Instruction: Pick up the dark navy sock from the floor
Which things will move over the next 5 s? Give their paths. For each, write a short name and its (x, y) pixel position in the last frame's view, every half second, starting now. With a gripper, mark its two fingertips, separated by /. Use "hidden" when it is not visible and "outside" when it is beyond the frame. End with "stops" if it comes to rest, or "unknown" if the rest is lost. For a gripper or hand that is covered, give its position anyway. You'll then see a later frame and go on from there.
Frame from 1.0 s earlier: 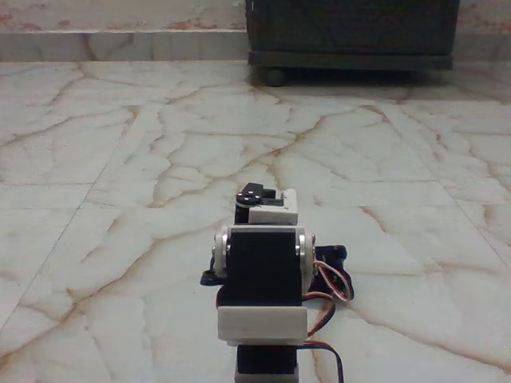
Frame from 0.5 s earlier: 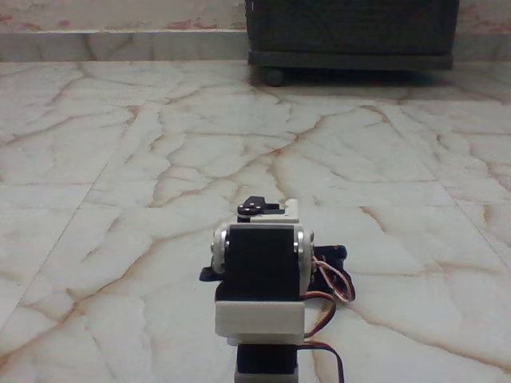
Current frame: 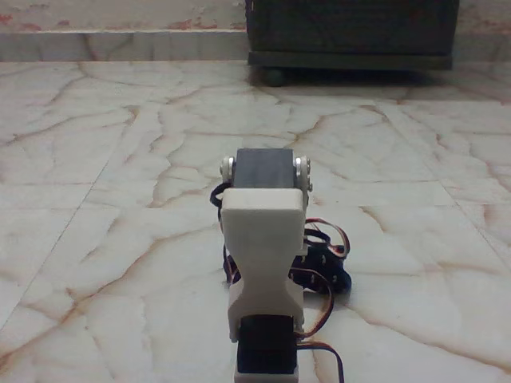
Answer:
dark navy patterned sock: (287, 269) (287, 269) (287, 269) (286, 271) (290, 258) (293, 249) (304, 238) (320, 224) (316, 208) (305, 204) (300, 204)
gripper: (281, 251)/(281, 251) (294, 251)/(293, 248) (291, 286)/(292, 279) (289, 325)/(291, 320) (296, 306)/(296, 306) (299, 269)/(299, 269) (298, 264)/(297, 264) (302, 251)/(302, 251) (309, 220)/(309, 220) (301, 199)/(301, 199) (297, 202)/(297, 201)

